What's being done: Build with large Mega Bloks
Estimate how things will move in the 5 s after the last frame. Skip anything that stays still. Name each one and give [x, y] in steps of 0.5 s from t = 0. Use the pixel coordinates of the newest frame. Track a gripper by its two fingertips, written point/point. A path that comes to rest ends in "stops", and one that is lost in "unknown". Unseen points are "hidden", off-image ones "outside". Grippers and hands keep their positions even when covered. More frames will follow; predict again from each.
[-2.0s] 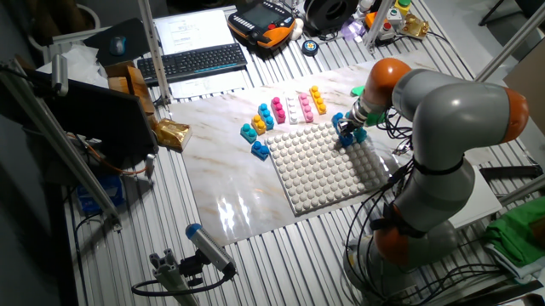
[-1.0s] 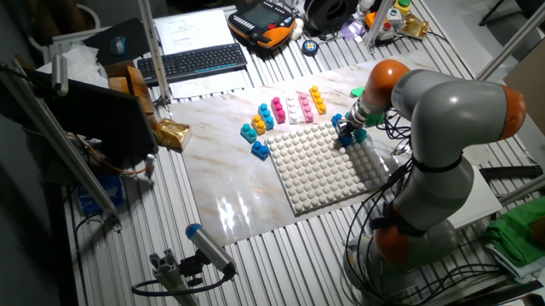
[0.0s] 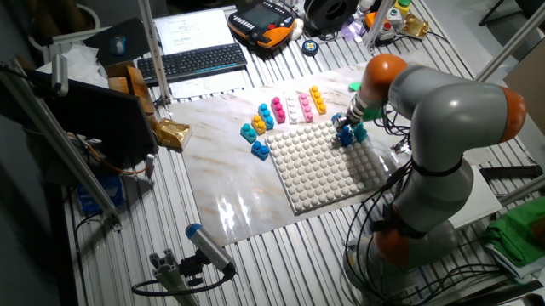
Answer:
robot gripper: [336, 128]/[347, 125] [331, 116]/[343, 112] [329, 112]/[341, 109] [328, 112]/[340, 108] [328, 110]/[339, 106] [324, 105]/[336, 102] [317, 102]/[329, 99] [315, 103]/[327, 100] stops

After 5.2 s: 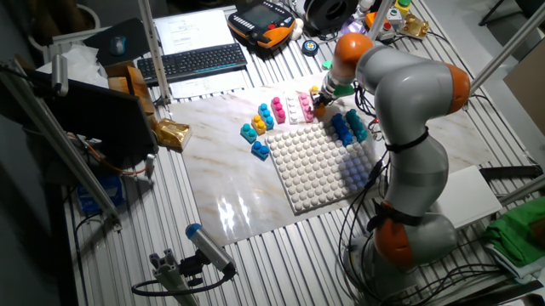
long yellow block: [318, 99] [317, 99] [317, 99] [320, 99] [324, 104] [325, 105] [326, 108] [327, 113] [327, 121] [327, 126] [328, 129]
robot gripper: [313, 105]/[324, 102] [313, 105]/[323, 102] [314, 105]/[322, 102] [316, 106]/[325, 103] [320, 111]/[329, 108] [321, 112]/[330, 109] [322, 114]/[330, 111] [323, 119]/[331, 116] [323, 127]/[332, 124] [324, 132]/[332, 130] [325, 135]/[333, 133]

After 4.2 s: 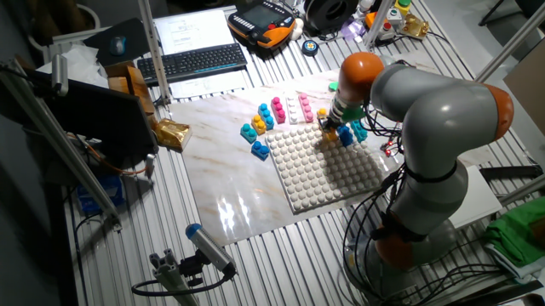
robot gripper: [324, 130]/[332, 128] [324, 133]/[333, 131] [325, 137]/[333, 134] [325, 139]/[334, 137] [324, 140]/[333, 138] [324, 140]/[332, 138] [324, 140]/[332, 138] [323, 140]/[332, 138] [321, 140]/[332, 137] [318, 132]/[330, 129] [309, 117]/[321, 114]

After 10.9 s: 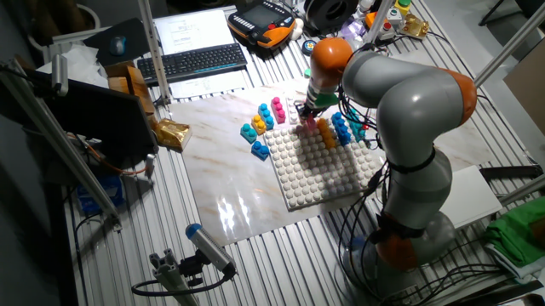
long light pink block: [308, 114] [308, 117] [309, 119] [309, 121] [310, 126] [311, 131] [311, 134] stops
robot gripper: [303, 119]/[312, 116] [303, 121]/[312, 119] [304, 123]/[313, 120] [305, 125]/[314, 123] [306, 130]/[314, 128] [306, 136]/[315, 133] [307, 139]/[315, 136] stops

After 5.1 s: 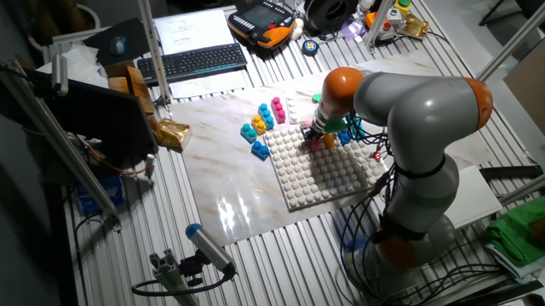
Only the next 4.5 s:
robot gripper: [307, 141]/[315, 139] [307, 140]/[315, 138] [307, 139]/[315, 137] [304, 139]/[316, 136] [302, 133]/[314, 130] [297, 122]/[308, 119] [292, 117]/[303, 114] stops

